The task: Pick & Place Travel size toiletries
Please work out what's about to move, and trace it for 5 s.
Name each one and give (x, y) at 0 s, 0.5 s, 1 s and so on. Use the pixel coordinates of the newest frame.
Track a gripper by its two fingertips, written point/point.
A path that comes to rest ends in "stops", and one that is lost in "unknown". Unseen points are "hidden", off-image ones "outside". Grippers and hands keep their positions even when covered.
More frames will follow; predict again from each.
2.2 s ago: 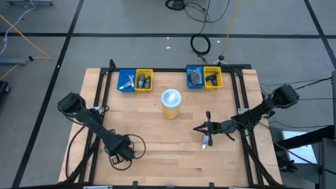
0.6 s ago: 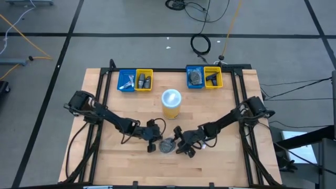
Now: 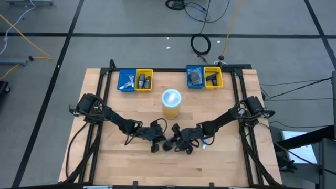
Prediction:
round gray pouch: (169, 145) (187, 138) (197, 86) (195, 80) (195, 78) stops
robot's left gripper: (164, 139)/(164, 140) (158, 130)/(158, 132) (156, 121)/(157, 123) (155, 121)/(156, 123) (155, 122)/(156, 123) (155, 121)/(156, 123) (156, 119)/(157, 121) (156, 119)/(157, 121) (156, 119)/(157, 121) (156, 120)/(157, 122) (159, 120)/(160, 121)
robot's right gripper: (172, 145)/(170, 141) (186, 137)/(185, 135) (196, 93)/(197, 92) (194, 78)/(195, 78) (194, 73)/(197, 73) (196, 75)/(197, 74) (194, 76)/(194, 76) (193, 74)/(193, 74) (200, 121)/(200, 120) (209, 142)/(205, 135) (206, 137)/(203, 132)

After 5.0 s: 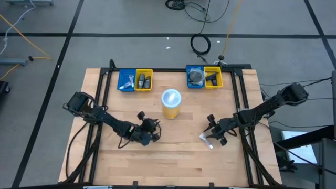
small white toothpaste tube: (206, 141) (206, 142) (203, 142) (194, 142) (180, 140) (175, 138) (174, 137) (167, 139) hidden (131, 82) (131, 81)
robot's left gripper: (159, 120)/(160, 121) (161, 120)/(162, 122) (161, 120)/(162, 122) (169, 127)/(169, 130) (174, 130)/(174, 139) (173, 136)/(173, 144) (174, 138)/(174, 142) (173, 139)/(173, 140) (139, 139)/(139, 139) (127, 89)/(127, 90) (128, 79)/(129, 79)
robot's right gripper: (206, 137)/(203, 132) (201, 135)/(200, 131) (210, 142)/(208, 134) (201, 140)/(200, 138) (183, 139)/(183, 138) (177, 136)/(177, 134) (177, 135)/(177, 134) (178, 136)/(177, 133) (185, 130)/(185, 122) (187, 127)/(188, 120) (187, 127)/(188, 120)

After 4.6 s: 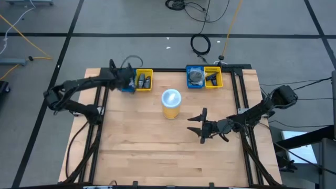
robot's left gripper: (125, 84)/(126, 84) (128, 79)/(129, 80) (123, 78)/(129, 81) (144, 83)/(148, 89) (151, 94)/(154, 101) (152, 95)/(155, 103) (152, 96)/(155, 103) (139, 97)/(141, 105) (132, 98)/(134, 107) (132, 98)/(134, 106) (132, 105)/(131, 115)
robot's right gripper: (187, 127)/(188, 120) (188, 127)/(188, 120) (190, 127)/(190, 120) (207, 135)/(205, 129) (222, 120)/(221, 117) (216, 114)/(216, 114) (211, 114)/(211, 114) stops

